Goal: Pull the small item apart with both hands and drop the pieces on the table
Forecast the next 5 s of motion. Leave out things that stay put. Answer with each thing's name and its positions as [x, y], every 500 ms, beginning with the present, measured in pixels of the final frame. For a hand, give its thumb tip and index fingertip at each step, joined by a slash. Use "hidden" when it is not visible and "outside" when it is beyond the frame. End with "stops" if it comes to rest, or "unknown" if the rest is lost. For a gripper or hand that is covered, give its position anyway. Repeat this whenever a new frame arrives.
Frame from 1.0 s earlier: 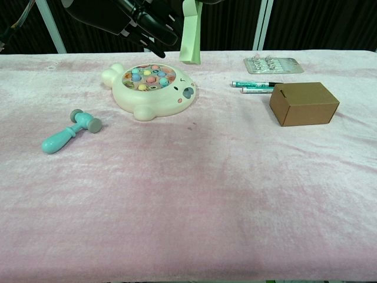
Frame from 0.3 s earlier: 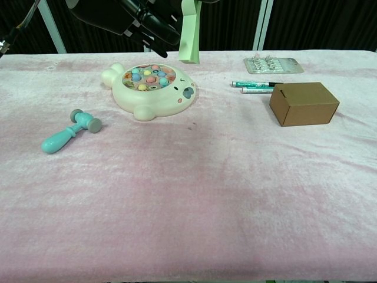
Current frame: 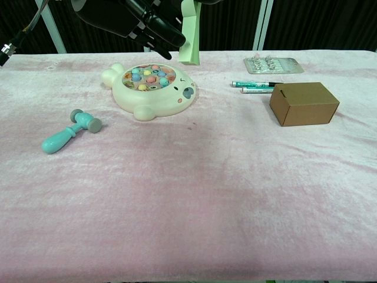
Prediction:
green sticky note pad: [190, 40] [191, 41] [194, 39] [187, 49] [143, 77] [115, 101] [110, 127] [111, 157] [112, 163] stops
green paper strip: [188, 7] [190, 8] [192, 7] [198, 5] hidden [272, 77] [266, 128] [265, 156] [265, 160] stops
left robot hand: [183, 42]/[192, 40] [189, 44]/[197, 46] [193, 41]/[208, 51] [181, 54]/[199, 63] [137, 82]/[156, 83] [108, 104]/[129, 94] [103, 129]/[114, 121] [107, 155]/[135, 122] [97, 124]/[129, 77] [70, 88]/[105, 34] outside
right robot hand: outside outside outside outside outside [276, 70]/[274, 66] [268, 124]/[267, 121] [275, 159]/[250, 130] [319, 140]/[294, 96] [376, 97]/[373, 62] outside

